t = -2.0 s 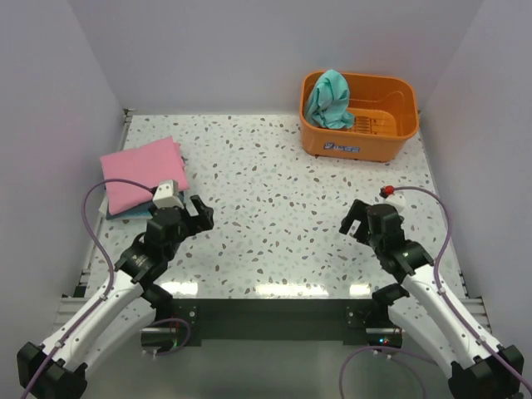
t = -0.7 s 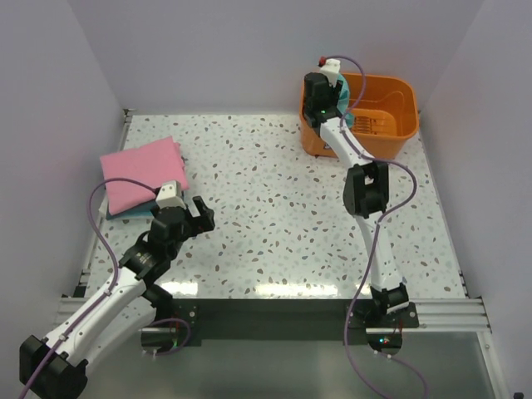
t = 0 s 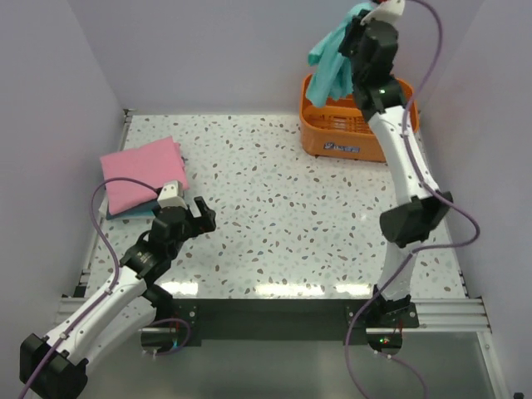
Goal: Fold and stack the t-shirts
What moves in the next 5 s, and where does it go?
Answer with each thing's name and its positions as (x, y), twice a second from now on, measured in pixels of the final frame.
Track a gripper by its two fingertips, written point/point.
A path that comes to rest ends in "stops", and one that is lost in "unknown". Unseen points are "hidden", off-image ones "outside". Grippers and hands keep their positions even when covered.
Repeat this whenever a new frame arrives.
teal t-shirt: (336, 57) (258, 123) (287, 218) (289, 218) (290, 218) (295, 217) (294, 217) (296, 219) (291, 216) (279, 198) (273, 181)
robot's left gripper: (186, 217)/(213, 212) (187, 218)/(213, 212) (179, 231)/(205, 219) (179, 243)/(204, 230) (175, 246)/(199, 231) (179, 243)/(203, 229) (208, 232)/(233, 224) (230, 214)/(249, 210) (248, 211)/(248, 211) (174, 175)/(174, 175) (86, 162)/(86, 162)
robot's right gripper: (349, 25)/(350, 26) (277, 71)/(277, 71) (334, 208)/(365, 211) (243, 250)/(268, 237) (232, 245)/(240, 241) (257, 234)/(258, 234) (359, 203)/(360, 203) (383, 216)/(383, 216) (382, 212)/(382, 212) (413, 173)/(413, 173) (466, 144)/(467, 144)

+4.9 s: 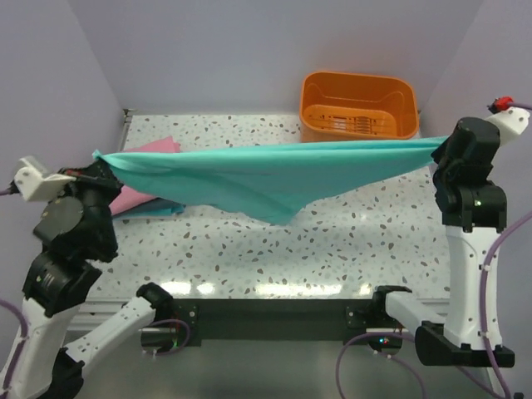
teal t-shirt: (270, 173) (282, 212) (289, 235) (291, 240) (291, 240) (291, 240) (281, 227) (268, 184) (275, 177) (273, 224) (281, 220)
robot's left gripper: (102, 157)/(102, 157) (114, 146)/(114, 146) (198, 197)/(198, 197) (202, 200)/(202, 200) (200, 204)/(200, 204) (199, 204)/(199, 204) (189, 178)/(189, 178) (153, 118)/(153, 118) (68, 117)/(68, 117) (162, 94)/(162, 94) (221, 151)/(221, 151)
robot's right gripper: (457, 144)/(457, 144) (463, 147)/(463, 147) (377, 197)/(402, 207) (299, 231)/(327, 222) (297, 273)/(309, 264) (308, 273)/(309, 273) (345, 200)/(345, 200) (387, 123)/(387, 123) (453, 155)/(453, 155) (402, 147)/(402, 147) (364, 177)/(365, 177)

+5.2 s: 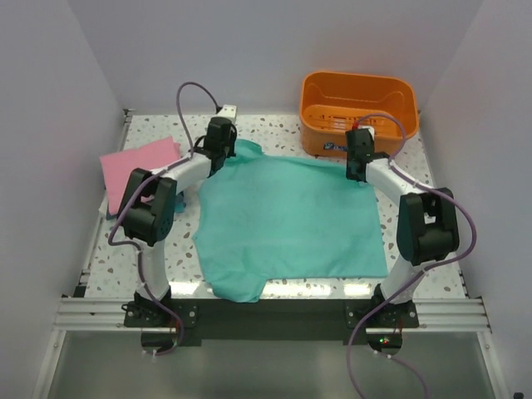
teal t-shirt: (285, 219) (286, 224) (287, 231) (288, 234) (288, 234) (288, 234) (286, 220) (285, 210) stops
robot's left gripper: (227, 145)/(227, 145) (220, 165)/(220, 165) (217, 186)/(217, 186) (217, 211)/(222, 210) (204, 217)/(231, 213) (217, 206)/(243, 203) (220, 187)/(244, 183) (220, 178)/(244, 174) (214, 217)/(241, 214) (206, 269)/(226, 264) (217, 275)/(217, 275)
robot's right gripper: (359, 174)/(359, 174) (364, 170)/(364, 170) (369, 176)/(369, 176) (372, 191)/(377, 190) (368, 190)/(400, 192) (341, 202)/(369, 206) (337, 188)/(363, 194) (340, 186)/(366, 190) (347, 199)/(375, 205) (354, 213)/(382, 225) (362, 226)/(388, 243)

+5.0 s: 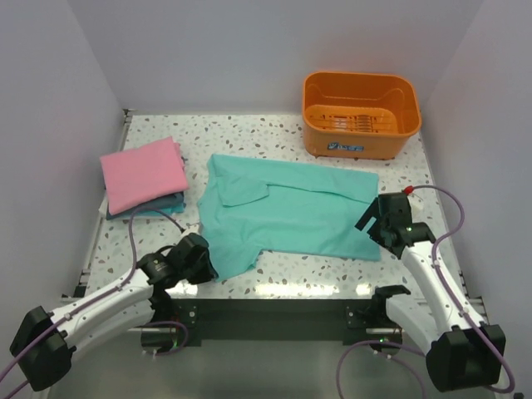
teal t-shirt: (285, 212) (285, 213) (285, 213) (286, 211) (289, 204) (290, 195) (291, 193) (291, 192) (291, 192) (288, 192) (273, 198)
robot's left gripper: (217, 275)/(217, 275) (218, 277)/(218, 277) (221, 273)/(221, 273) (230, 258)/(230, 258) (232, 217)/(232, 217) (233, 182)/(233, 182) (234, 167)/(234, 167) (222, 163)/(246, 158) (230, 189)/(253, 185) (238, 168)/(261, 164) (254, 143)/(275, 141)
robot's right gripper: (362, 226)/(388, 244) (362, 248)/(381, 269) (364, 250)/(370, 258) (369, 250)/(369, 250) (368, 228)/(368, 228) (370, 208)/(370, 208) (368, 199)/(368, 199) (362, 181)/(386, 195) (334, 183)/(359, 191) (318, 207)/(343, 215) (259, 260)/(283, 263)

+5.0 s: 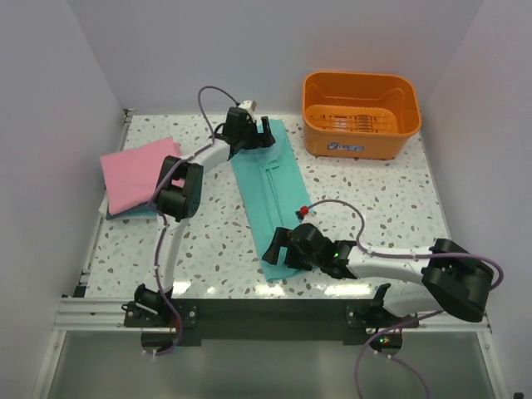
teal t-shirt: (274, 199) (271, 196) (271, 196) (271, 196) (271, 196) (271, 198) (271, 209) (271, 190) (271, 181) stops
robot's left gripper: (253, 144)/(274, 142) (263, 139)/(282, 136) (267, 134)/(289, 132) (234, 238)/(259, 241) (237, 270)/(252, 271) (246, 270)/(246, 270) (243, 280)/(243, 280) (244, 231)/(244, 231) (245, 188)/(245, 188) (244, 179)/(249, 178) (228, 191)/(253, 188)
robot's right gripper: (263, 259)/(287, 263) (240, 262)/(265, 264) (265, 243)/(291, 246) (295, 255)/(323, 259) (299, 260)/(319, 264) (303, 266)/(303, 266) (303, 281)/(303, 281) (299, 225)/(299, 225) (298, 183)/(298, 183) (297, 179)/(301, 180) (289, 188)/(313, 194)

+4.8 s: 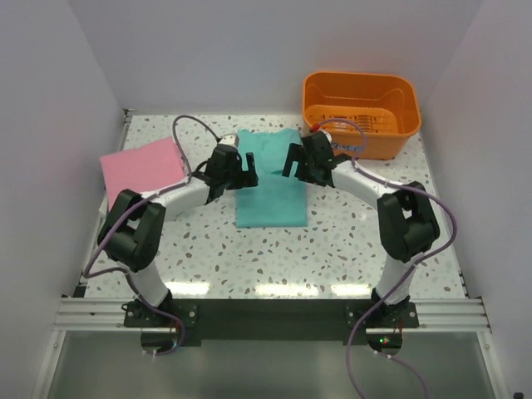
teal t-shirt: (271, 179) (271, 179) (270, 181) (276, 207) (280, 221) (282, 210) (284, 200) (285, 193) stops
robot's left gripper: (232, 180)/(257, 178) (227, 220)/(250, 218) (242, 225)/(244, 225) (245, 245)/(245, 245) (241, 260)/(241, 260) (243, 222)/(243, 222) (246, 182)/(246, 182) (251, 168)/(251, 168) (242, 168)/(264, 166) (240, 175)/(264, 173) (244, 174)/(267, 172)
robot's right gripper: (285, 173)/(310, 180) (295, 216)/(316, 222) (298, 221)/(304, 224) (310, 248)/(311, 248) (318, 260)/(318, 260) (318, 224)/(318, 224) (318, 188)/(318, 188) (317, 175)/(317, 175) (308, 168)/(321, 175) (302, 170)/(322, 179) (289, 173)/(308, 180)

